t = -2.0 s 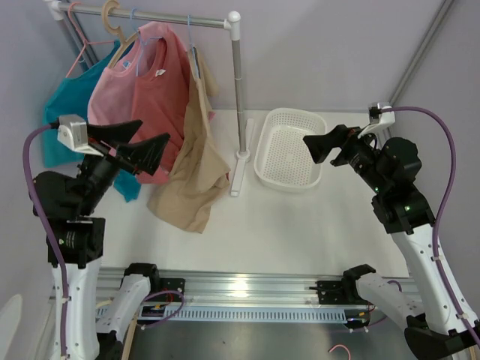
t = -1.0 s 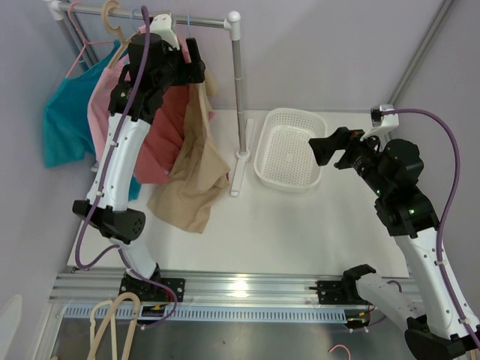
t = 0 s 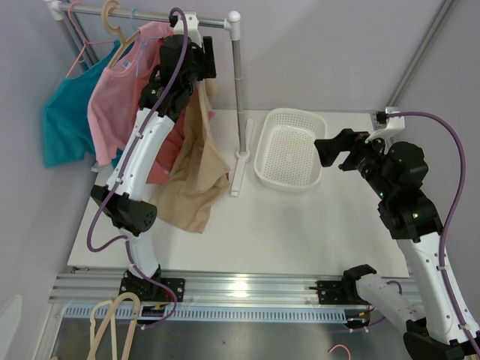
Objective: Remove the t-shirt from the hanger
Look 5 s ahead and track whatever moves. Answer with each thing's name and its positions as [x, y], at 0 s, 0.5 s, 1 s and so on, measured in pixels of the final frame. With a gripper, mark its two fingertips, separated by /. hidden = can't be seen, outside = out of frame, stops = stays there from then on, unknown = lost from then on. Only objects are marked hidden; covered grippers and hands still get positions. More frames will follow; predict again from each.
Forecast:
tan t-shirt: [192, 164] [195, 155] [196, 150] [194, 149] [191, 156] [191, 169] [189, 169] [191, 169] [198, 175] [198, 178] [205, 189]
blue wire hanger: hidden hidden hidden [198, 60] [183, 86] [187, 101] [192, 101] [198, 100] [205, 94] [203, 96] [172, 154]
robot's left gripper: [189, 60]/[211, 59] [197, 59]/[197, 59] [199, 53]/[199, 53] [194, 54]/[194, 54] [178, 78]/[178, 78] [175, 92]/[175, 92] [173, 91]/[173, 91] [180, 89]/[180, 89] [190, 82]/[190, 82] [188, 77]/[188, 77] [168, 139]/[168, 139]
robot's right gripper: [317, 140]/[345, 139] [318, 141]/[345, 139] [316, 143]/[343, 141] [315, 145]/[341, 143] [284, 155]/[309, 147] [229, 178]/[249, 158] [212, 193]/[229, 171] [208, 188]/[208, 188] [219, 212]/[219, 212] [223, 233]/[223, 233] [243, 176]/[243, 176]

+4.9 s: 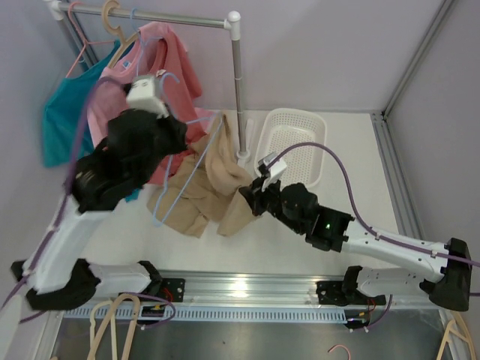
tan t-shirt: [206, 188] [203, 192] [201, 193] [201, 193] [211, 202] [253, 166] [284, 136] [287, 141] [287, 153] stops
coral red t-shirt: [167, 117] [167, 117] [167, 117] [167, 117] [169, 120] [173, 128] stops
blue wire hanger: [180, 150] [150, 164] [134, 162] [139, 147] [152, 127] [170, 110] [182, 98] [187, 90] [195, 80] [200, 67] [212, 66]
robot's left gripper: [185, 124]/[185, 124] [148, 152]/[148, 152] [119, 134]/[119, 134] [138, 122]/[138, 122] [152, 105]/[152, 105] [173, 85]/[173, 85] [183, 77]/[183, 77] [186, 69]/[186, 69] [194, 60]/[194, 60] [203, 42]/[203, 42] [219, 51]/[219, 51]
robot's right gripper: [240, 188]/[240, 188] [224, 179]/[224, 179] [199, 182]/[206, 179] [198, 194]/[218, 184] [220, 198]/[220, 198] [260, 129]/[260, 129] [299, 74]/[299, 74] [287, 130]/[287, 130] [282, 156]/[303, 159] [290, 133]/[314, 137] [293, 127]/[318, 131]

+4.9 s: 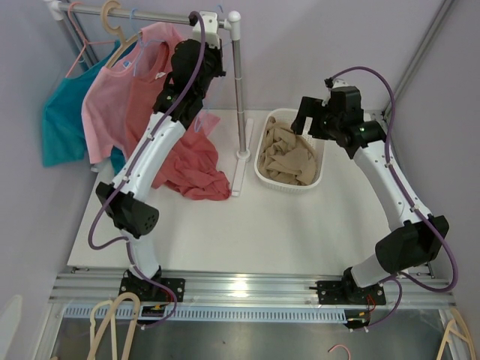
coral red t-shirt: [173, 130] [172, 130] [170, 128] [169, 128] [170, 127] [172, 126] [175, 129] [179, 144] [184, 164] [189, 177] [194, 184]
blue wire hanger: [211, 65] [217, 74] [222, 76] [224, 76] [224, 75] [225, 74] [224, 75] [225, 76] [224, 76] [222, 76] [219, 76]
robot's left gripper: [219, 50]/[219, 50] [211, 53]/[217, 53] [145, 40]/[161, 41] [132, 46]/[151, 46] [143, 42]/[146, 42] [147, 40]/[147, 40] [138, 34]/[138, 34] [136, 60]/[136, 60] [142, 91]/[142, 91] [146, 103]/[146, 103] [157, 100]/[157, 100]
robot's right gripper: [293, 126]/[318, 130] [290, 131]/[315, 135] [286, 135]/[311, 137] [286, 136]/[311, 138] [286, 132]/[311, 133] [285, 133]/[310, 134] [284, 137]/[309, 138] [270, 146]/[294, 140] [217, 207]/[232, 182] [185, 212]/[194, 196] [192, 214]/[192, 214]

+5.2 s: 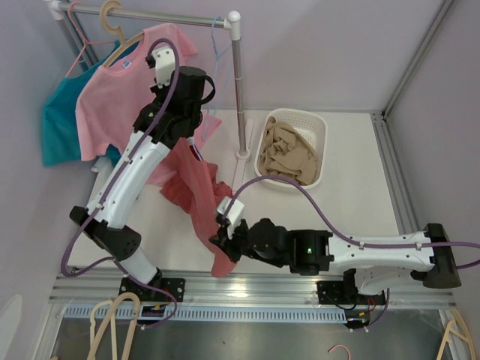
coral red t-shirt: [199, 195] [202, 196] [207, 186] [207, 187] [207, 189] [218, 197] [246, 212] [282, 131] [287, 141] [287, 154] [287, 154]
blue wire hanger: [182, 112] [180, 116] [127, 188] [130, 171] [136, 141] [143, 120] [150, 109] [165, 91] [168, 74] [179, 70] [192, 68]
robot's left gripper: [168, 97]/[168, 97] [173, 96]/[173, 96] [125, 151]/[125, 151] [125, 133]/[125, 133] [127, 105]/[127, 105] [132, 85]/[132, 85] [145, 76]/[145, 76] [161, 61]/[161, 61] [159, 40]/[159, 40] [181, 39]/[181, 39] [190, 26]/[190, 26]
robot's right gripper: [210, 238]/[210, 238] [215, 238]/[215, 238] [226, 178]/[226, 178] [194, 187]/[205, 181] [195, 200]/[214, 189] [209, 209]/[210, 209] [249, 192]/[250, 192] [285, 98]/[286, 98] [295, 131]/[295, 131] [282, 152]/[300, 155] [284, 143]/[307, 147]

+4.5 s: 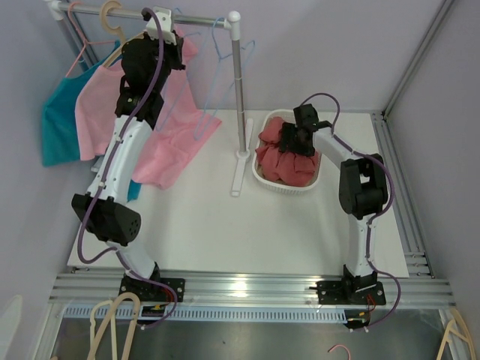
light pink t-shirt: [145, 109] [145, 109] [145, 109] [145, 109] [145, 109] [145, 109] [145, 109] [145, 109] [147, 109] [153, 109] [156, 108]
blue wire hanger: [179, 70] [192, 68] [205, 66] [209, 75] [203, 75] [210, 71] [210, 72] [209, 73] stops
robot's left gripper: [181, 39]/[181, 39] [190, 26]/[190, 26] [208, 36]/[208, 36] [207, 41]/[221, 44] [192, 40]/[208, 44] [149, 45]/[168, 48] [107, 41]/[131, 42] [95, 31]/[122, 32] [109, 32]/[130, 33] [124, 38]/[125, 38] [128, 34]/[128, 34]
robot's right gripper: [282, 152]/[300, 155] [284, 143]/[307, 147] [291, 125]/[316, 129] [291, 130]/[316, 134] [288, 134]/[312, 138] [284, 137]/[307, 141] [279, 138]/[303, 141] [271, 143]/[295, 144] [268, 134]/[292, 135] stops

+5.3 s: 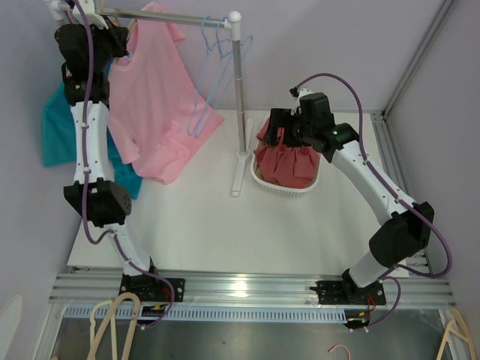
light pink t-shirt: [156, 103] [155, 103] [161, 127] [173, 157] [182, 169] [185, 177] [187, 183] [187, 184] [187, 192] stops
beige plastic hanger: [125, 47] [126, 50] hidden hidden hidden hidden [161, 120] [147, 170] [118, 209] [99, 203] [93, 187]
robot's left gripper: [125, 29]/[125, 29] [121, 25]/[121, 25] [129, 64]/[129, 64] [135, 90]/[135, 90] [131, 105]/[131, 105] [141, 106]/[141, 106] [146, 98]/[146, 98] [143, 140]/[143, 140] [113, 174]/[113, 174] [84, 168]/[84, 168] [82, 151]/[82, 151]
robot's right gripper: [264, 139]/[288, 139] [261, 141]/[285, 140] [253, 148]/[277, 143] [214, 198]/[233, 178] [183, 201]/[198, 181] [189, 198]/[189, 198] [205, 227]/[205, 227] [204, 206]/[204, 206] [192, 183]/[192, 183] [182, 200]/[200, 188] [192, 213]/[210, 199]

